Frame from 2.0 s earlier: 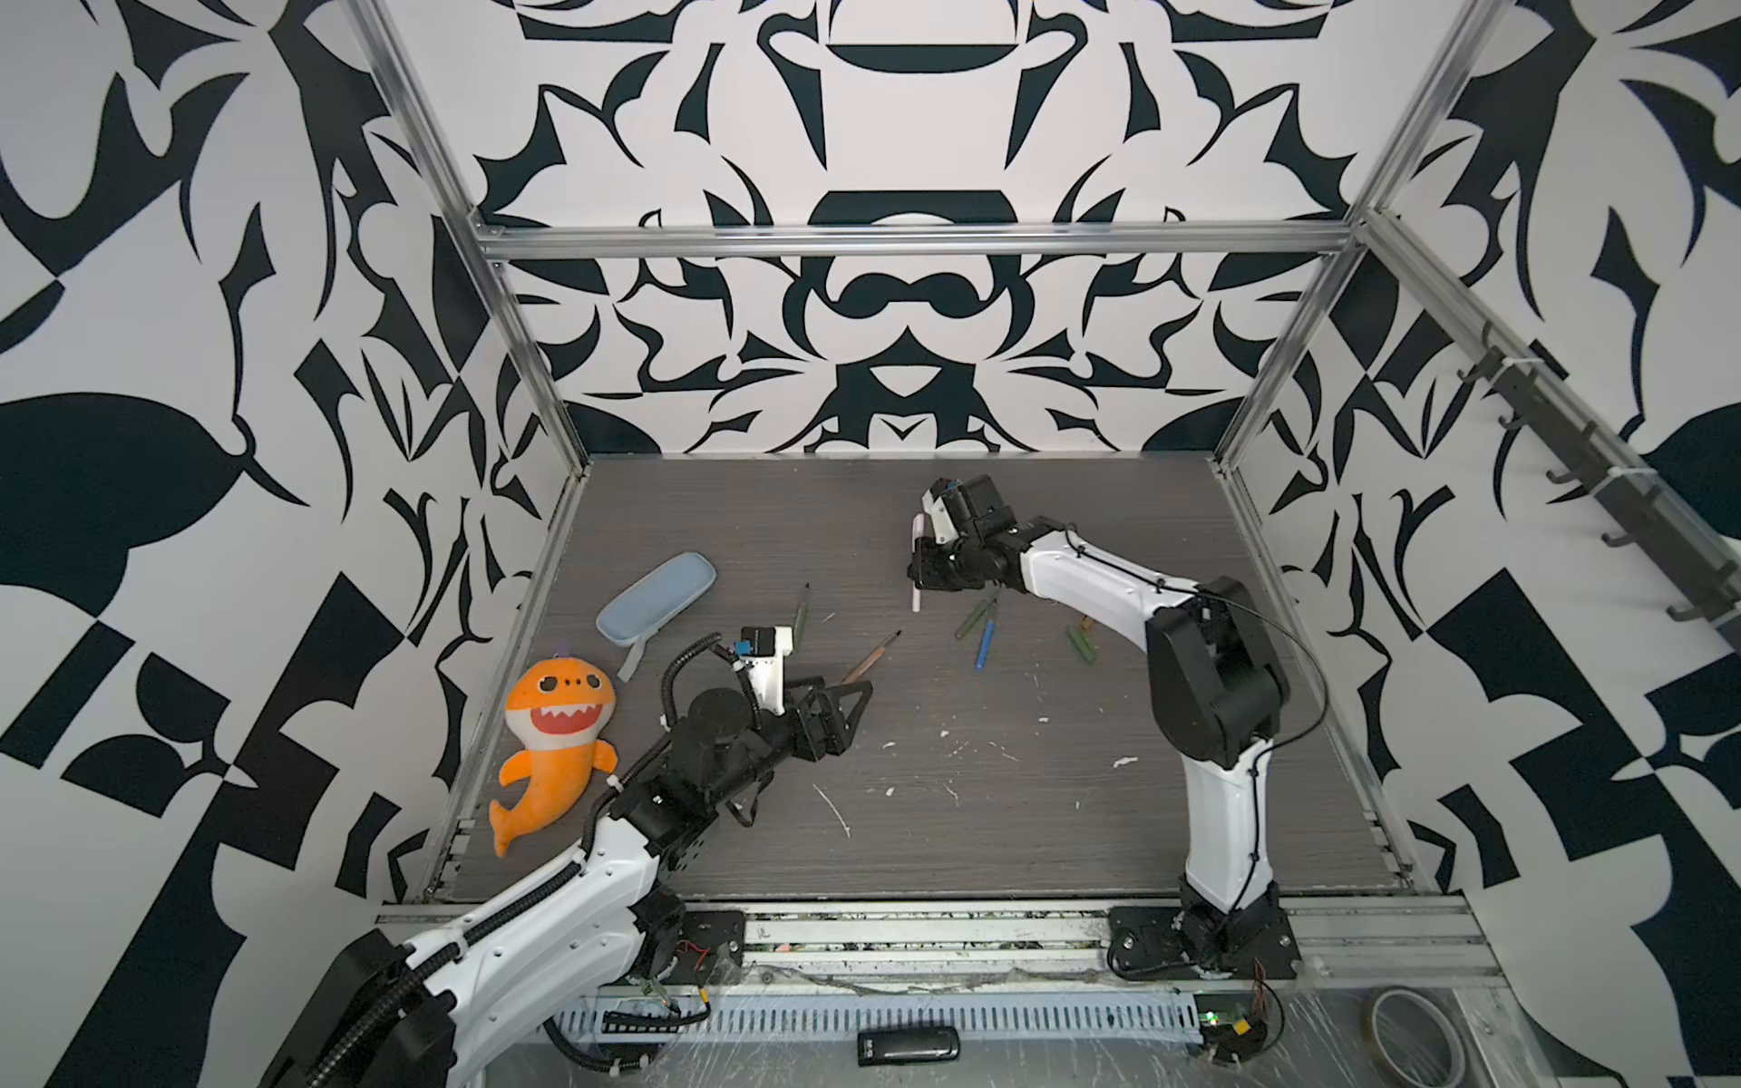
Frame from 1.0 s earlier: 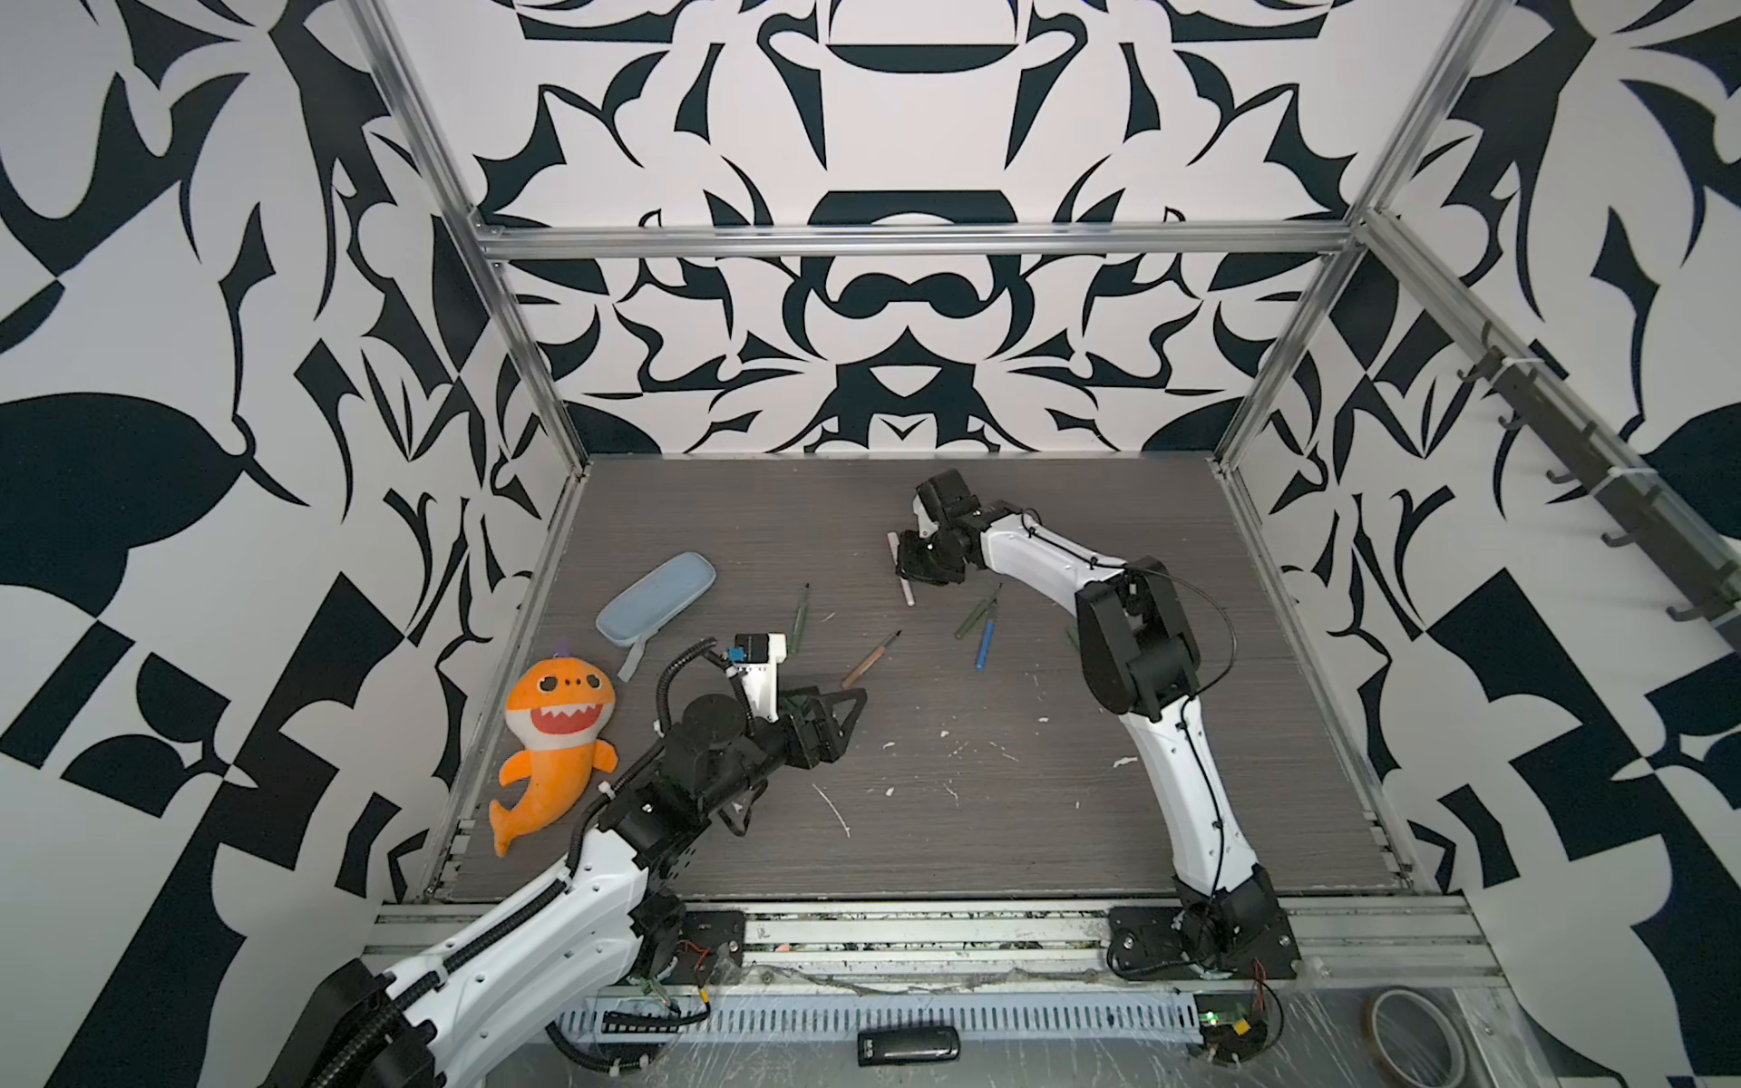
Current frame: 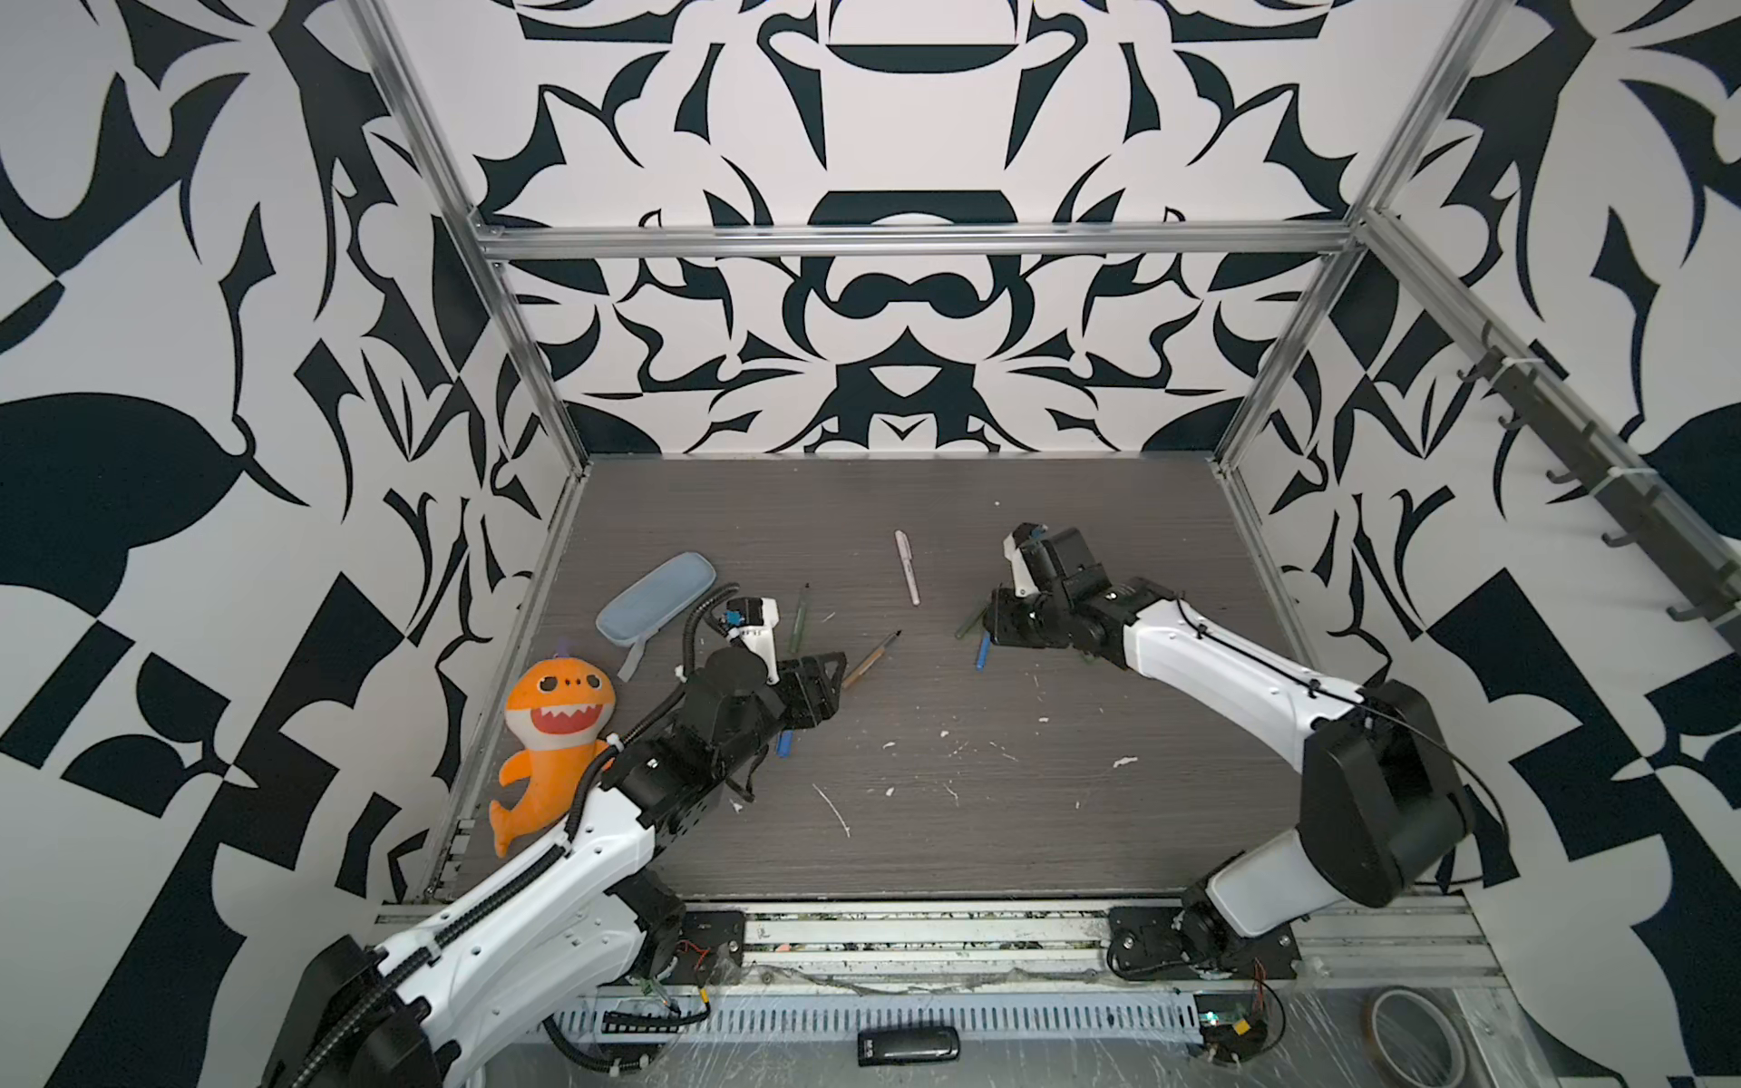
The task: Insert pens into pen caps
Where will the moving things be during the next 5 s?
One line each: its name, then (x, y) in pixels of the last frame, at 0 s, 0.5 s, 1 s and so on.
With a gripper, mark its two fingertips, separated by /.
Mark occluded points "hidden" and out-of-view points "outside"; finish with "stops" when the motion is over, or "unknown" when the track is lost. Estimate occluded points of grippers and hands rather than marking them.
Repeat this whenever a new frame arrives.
blue pen cap: (789, 740) (789, 740) hidden hidden hidden hidden hidden hidden hidden (922, 683) (922, 683)
robot's left gripper: (800, 663)/(842, 657) (801, 689)/(836, 683) (778, 719)/(808, 713) (778, 723)/(795, 720) (782, 725)/(799, 723) (787, 733)/(802, 733) (799, 740)/(814, 741) (857, 719)/(871, 721) (915, 674)/(929, 676) (913, 658)/(938, 663) (836, 684)/(879, 693)

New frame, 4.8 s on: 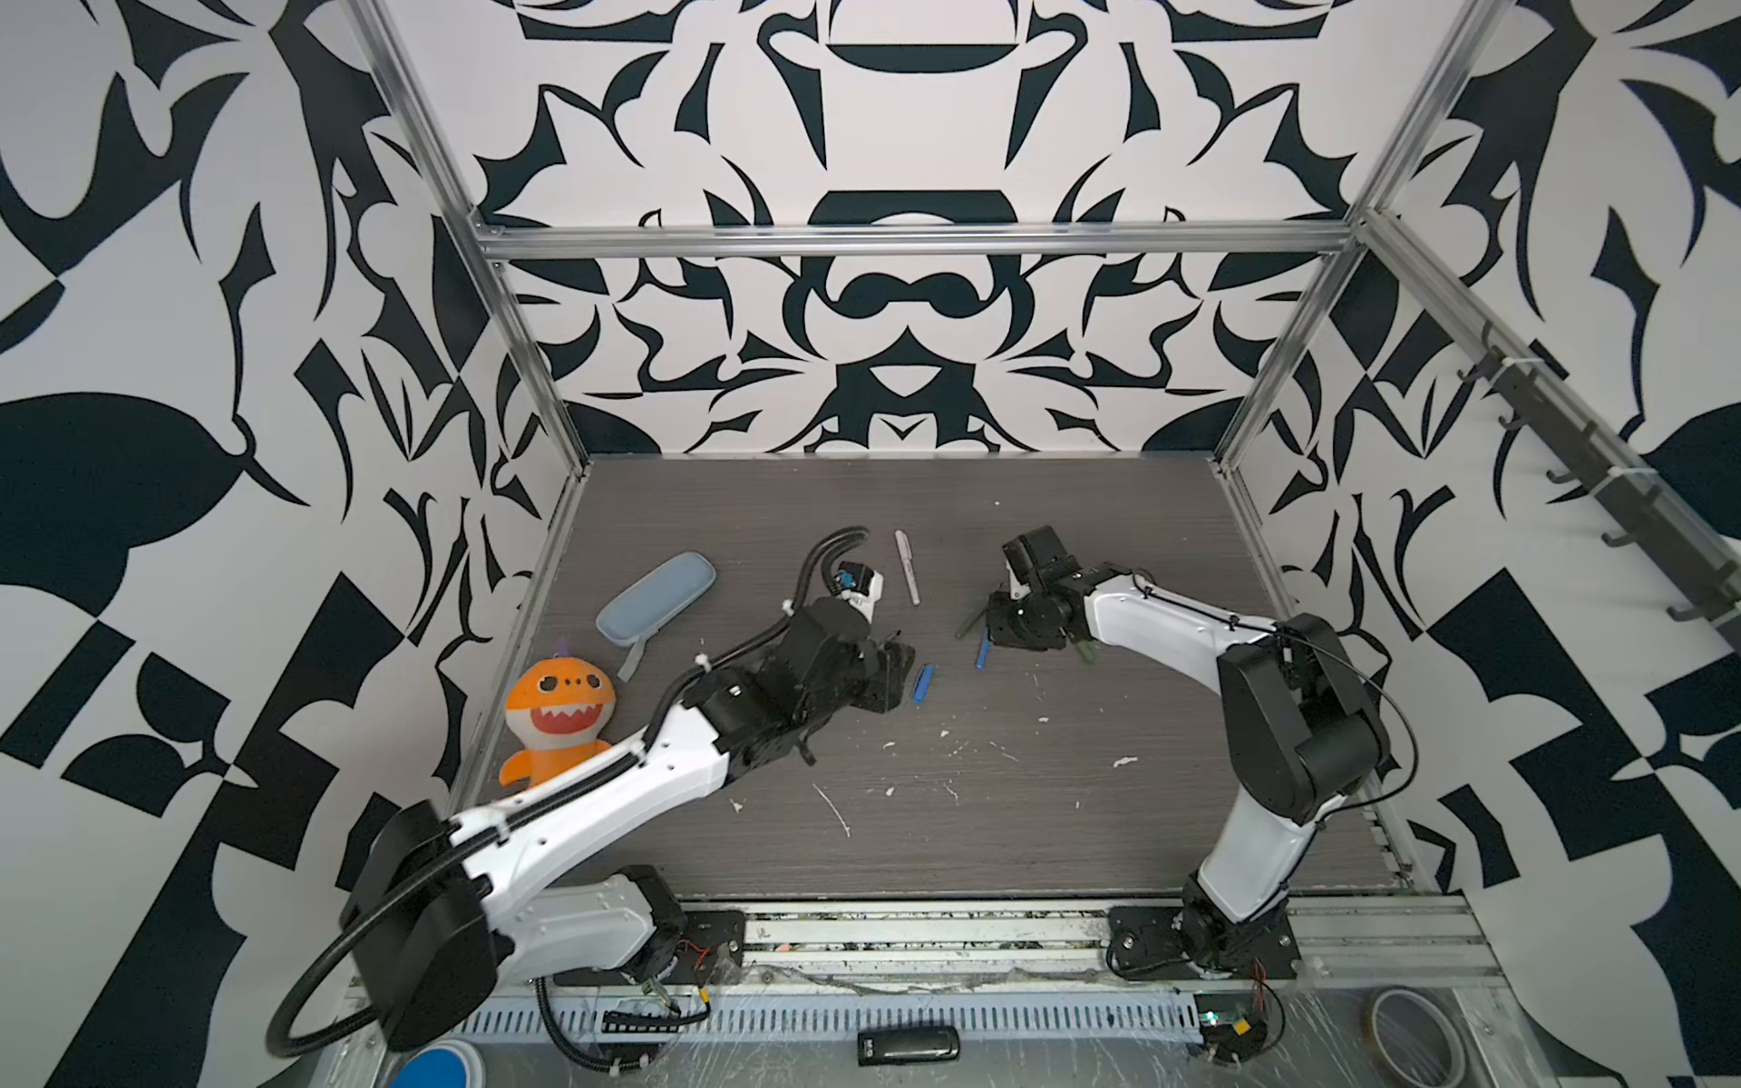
blue pen: (987, 634) (987, 634) (987, 634) (987, 634) (989, 634) (984, 639) (974, 647) (970, 647) (967, 642) (940, 636) (880, 641)
robot's left gripper: (872, 645)/(911, 653) (830, 693)/(873, 701) (833, 698)/(876, 704) (834, 699)/(877, 706) (835, 699)/(879, 706) (840, 700)/(883, 708) (897, 694)/(932, 708) (961, 673)/(980, 682) (974, 669)/(984, 673) (952, 660)/(956, 661) (878, 654)/(884, 656)
robot's right gripper: (991, 631)/(1007, 633) (991, 629)/(1009, 631) (980, 615)/(999, 617) (982, 627)/(997, 629) (982, 627)/(992, 628) (991, 625)/(997, 626) (978, 623)/(983, 623) (967, 625)/(972, 626) (963, 633)/(968, 633) (957, 635)/(972, 637) (988, 647)/(992, 648)

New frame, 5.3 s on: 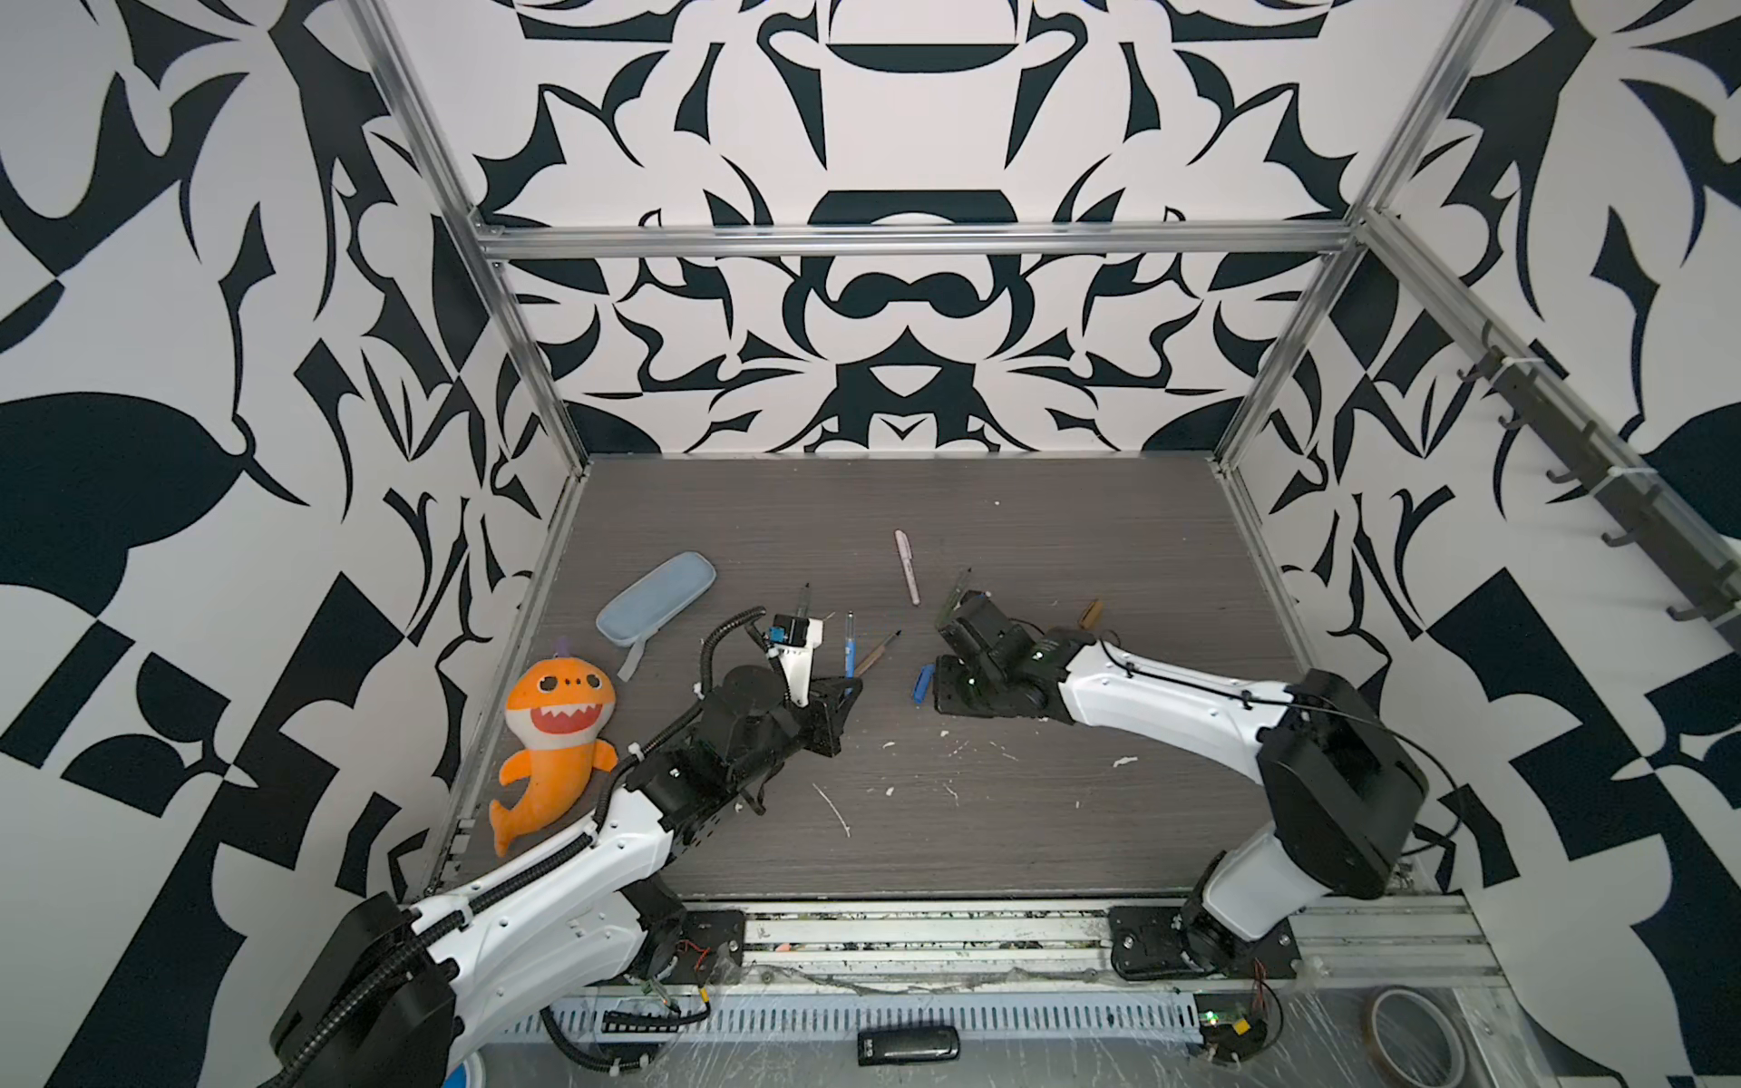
blue pen: (849, 656) (844, 666) (846, 666) (849, 666) (852, 664) (862, 660) (905, 646) (942, 647) stops
blue pen cap: (922, 683) (922, 683) (922, 682) (914, 677) (919, 680) (928, 665) (965, 646) (988, 626) (974, 599) (962, 588) (958, 592)
robot's left gripper: (854, 681)/(860, 682) (847, 694)/(854, 695) (849, 693)/(855, 694) (852, 694)/(858, 696) (853, 693)/(859, 694) (858, 695)/(864, 696) (909, 650)/(915, 653) (944, 676)/(948, 679) stops
robot's right gripper: (942, 690)/(952, 692) (920, 682)/(930, 683) (926, 676)/(935, 677) (918, 670)/(927, 671) (913, 670)/(924, 671) (920, 664)/(927, 665) (964, 636)/(971, 636) (993, 601)/(1000, 601) (967, 571)/(973, 570) (954, 571)/(960, 570) (953, 578)/(960, 577)

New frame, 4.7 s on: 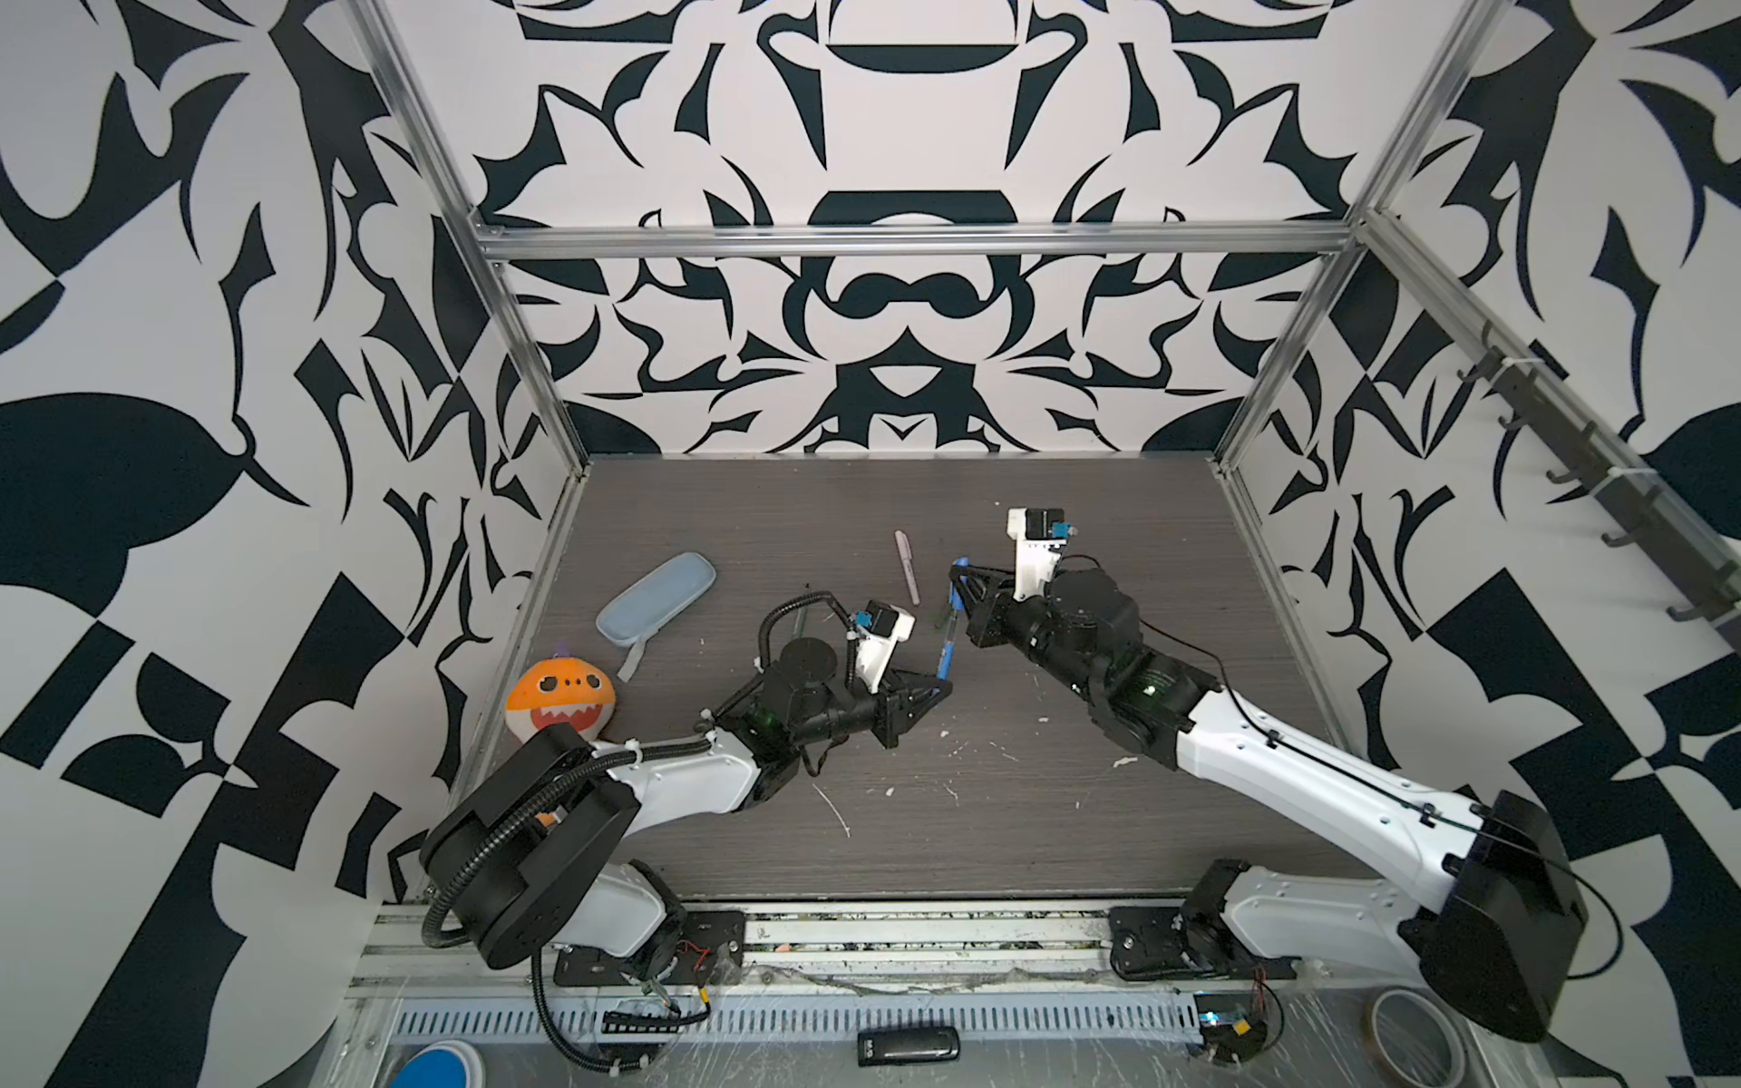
robot's right gripper: (953, 571)/(960, 571) (952, 580)/(958, 580) (951, 586)/(957, 585) (955, 580)/(961, 580) (958, 575)/(964, 575) (961, 569)/(967, 569) (957, 577)/(962, 577) (954, 585)/(959, 585) (956, 590)/(962, 589) (959, 596)/(965, 596) (956, 608)/(961, 607)

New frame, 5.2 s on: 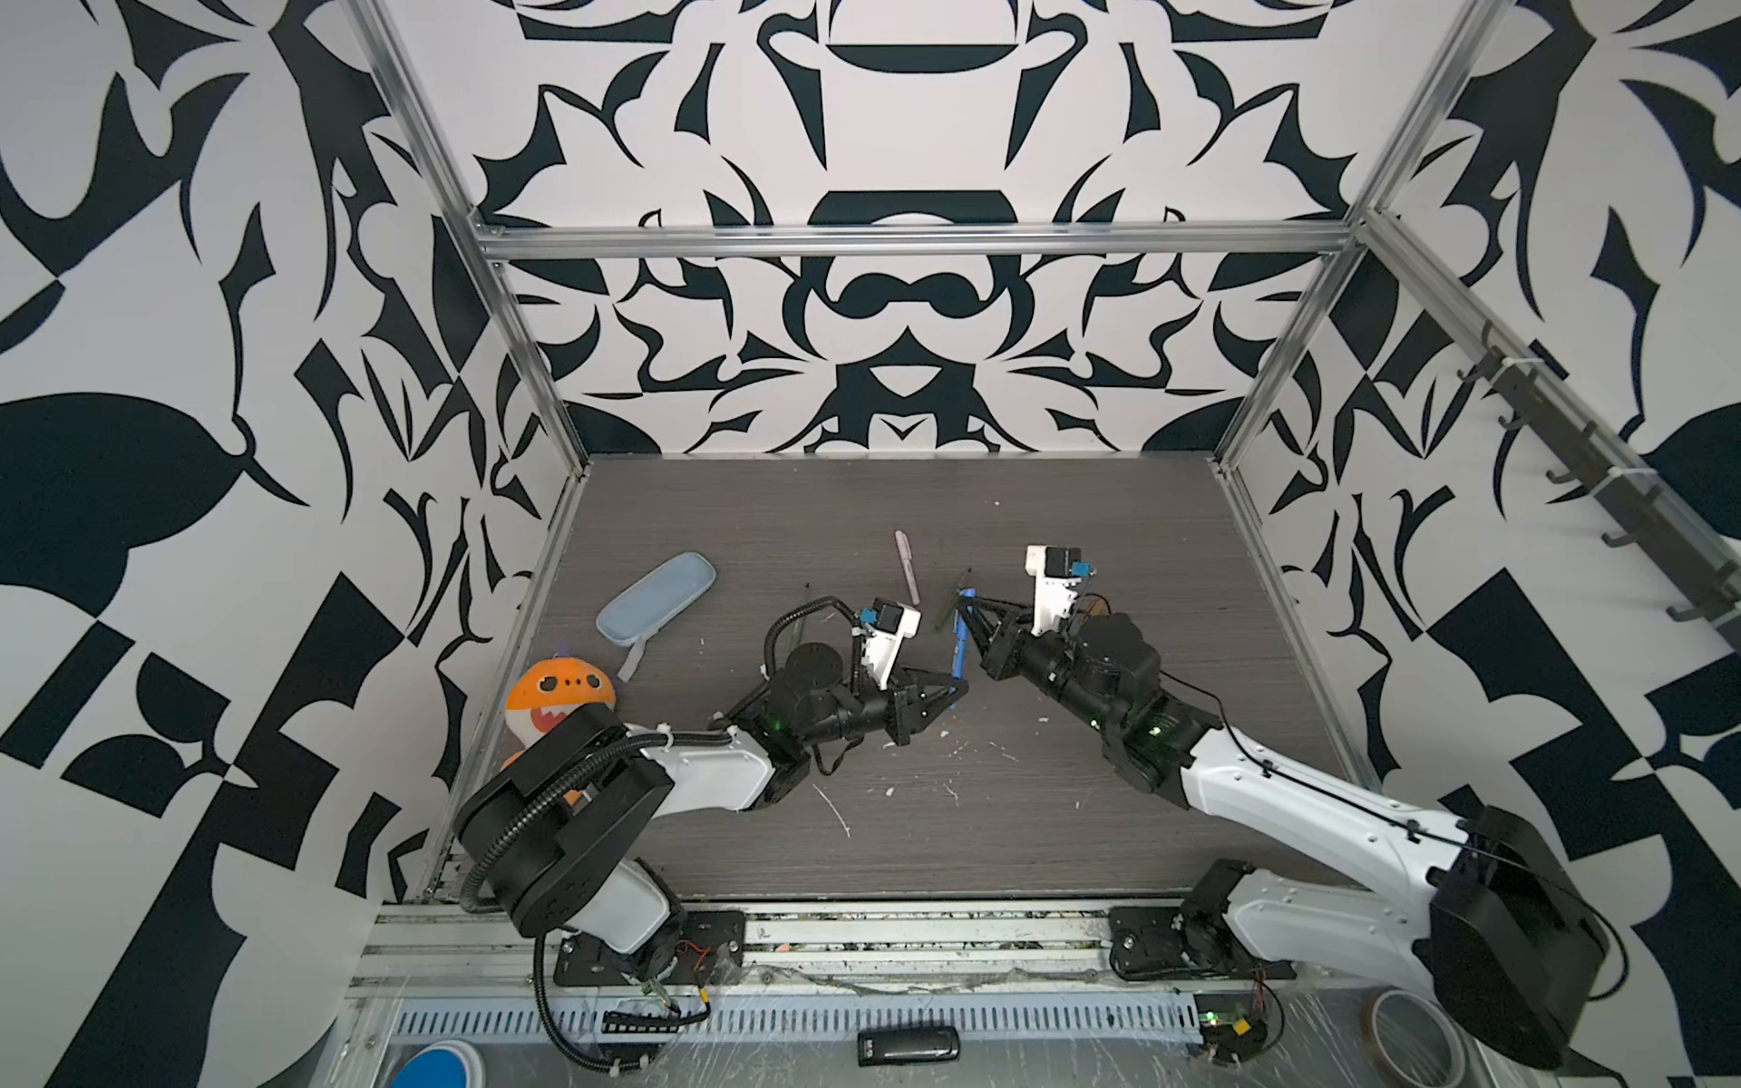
blue pen: (960, 653) (966, 626) (955, 623) (949, 623) (948, 623) (951, 623) (957, 614) (961, 605) (964, 599) stops
blue pen cap: (963, 617) (971, 590) (963, 595) (957, 596) (956, 596) (959, 594) (965, 586) (971, 578) (973, 573) stops
robot's left gripper: (960, 677)/(964, 679) (970, 653)/(973, 657) (955, 643)/(959, 648) (944, 651)/(948, 655) (947, 652)/(951, 656) (948, 648)/(952, 652) (955, 634)/(960, 638) (957, 626)/(961, 631) (958, 615)/(963, 619) stops
robot's right gripper: (959, 604)/(965, 603) (964, 601)/(979, 597) (967, 574)/(986, 567) (948, 570)/(964, 563) (953, 564)/(971, 559) (948, 570)/(953, 568) (957, 559)/(962, 558) (966, 558)/(970, 556) stops

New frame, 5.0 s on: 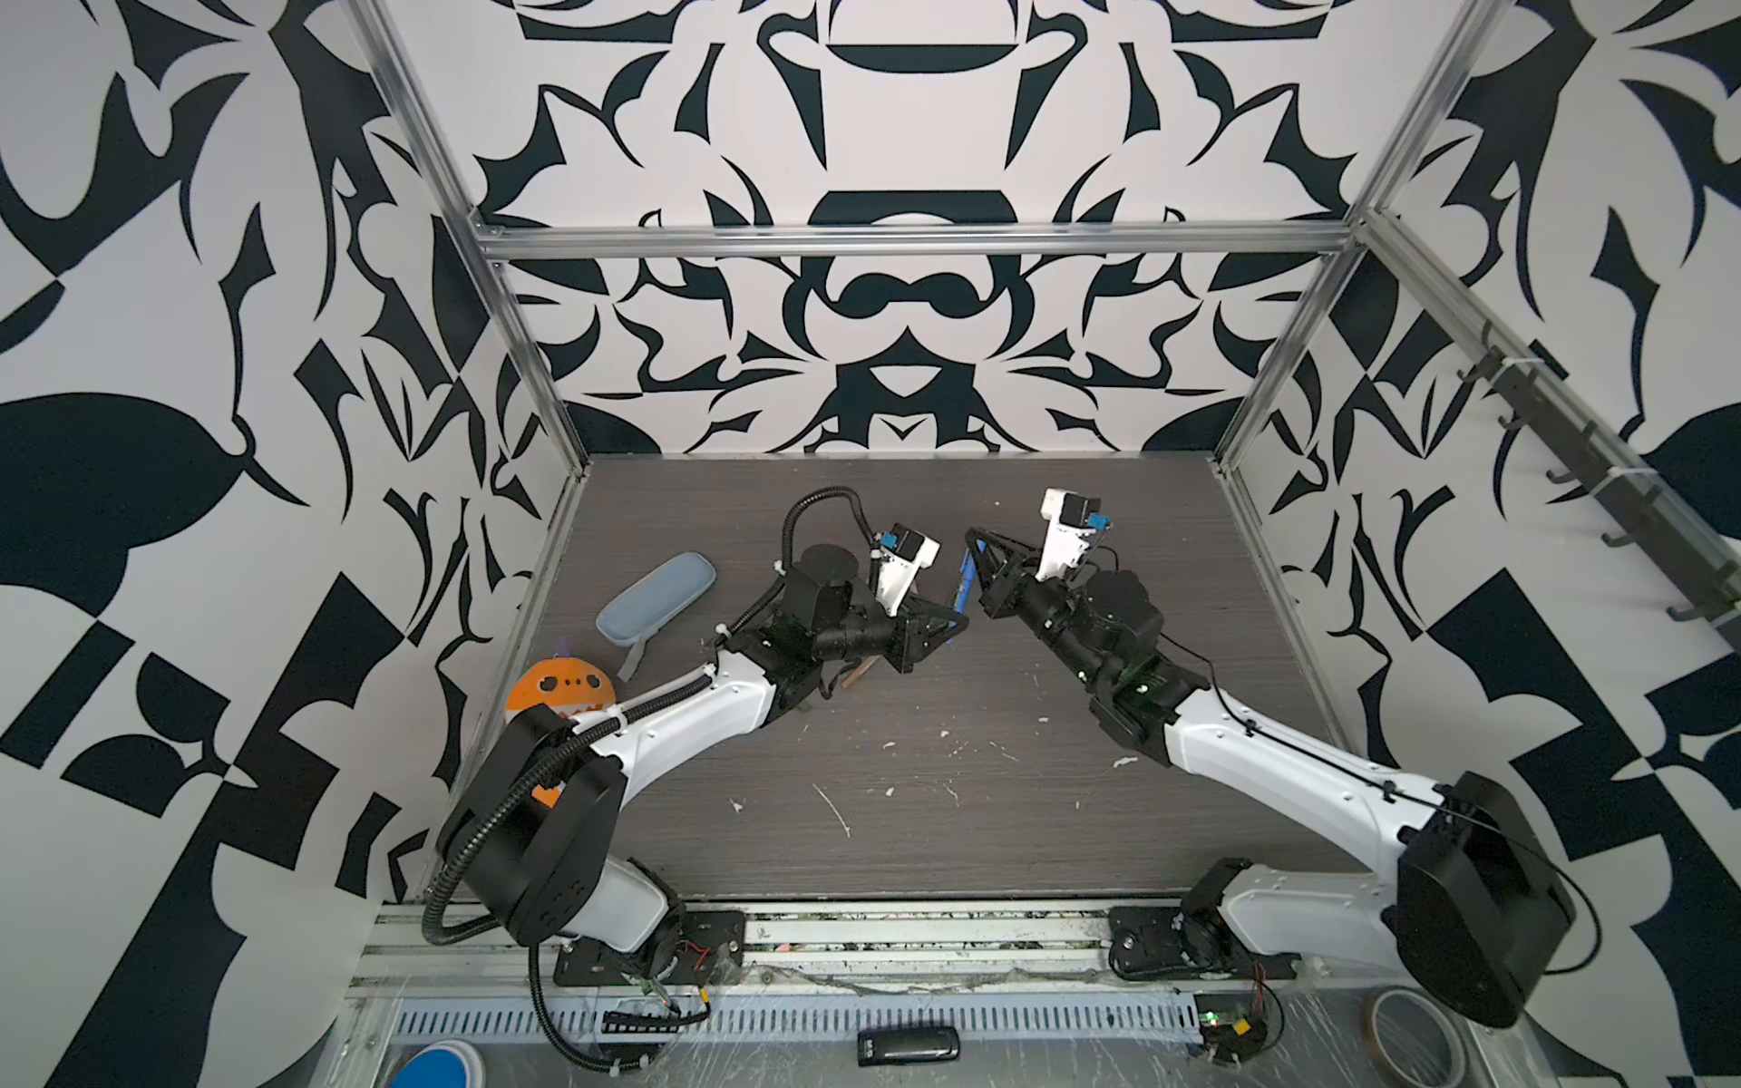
blue pen: (966, 585) (936, 579) (928, 577) (922, 590) (933, 585) (890, 561) (879, 579) (886, 580) (887, 579) (887, 579) hidden
blue pen cap: (971, 560) (928, 558) (922, 552) (917, 568) (936, 563) (893, 541) hidden hidden (892, 560) (892, 560) hidden
robot's left gripper: (958, 608)/(963, 611) (950, 602)/(953, 606) (941, 607)/(944, 610) (935, 621)/(939, 625) (937, 615)/(941, 619) (890, 584)/(896, 584) (876, 607)/(881, 607) (876, 602)/(886, 601) (870, 595)/(889, 594) (858, 646)/(884, 654) (852, 665)/(873, 675)
robot's right gripper: (965, 542)/(971, 542) (912, 536)/(928, 531) (959, 537)/(978, 528) (1003, 598)/(1020, 594) (1011, 607)/(1027, 605) (1015, 632)/(1030, 632) (1025, 641)/(1040, 643) (1027, 640)/(1042, 642) (1025, 641)/(1040, 643) stops

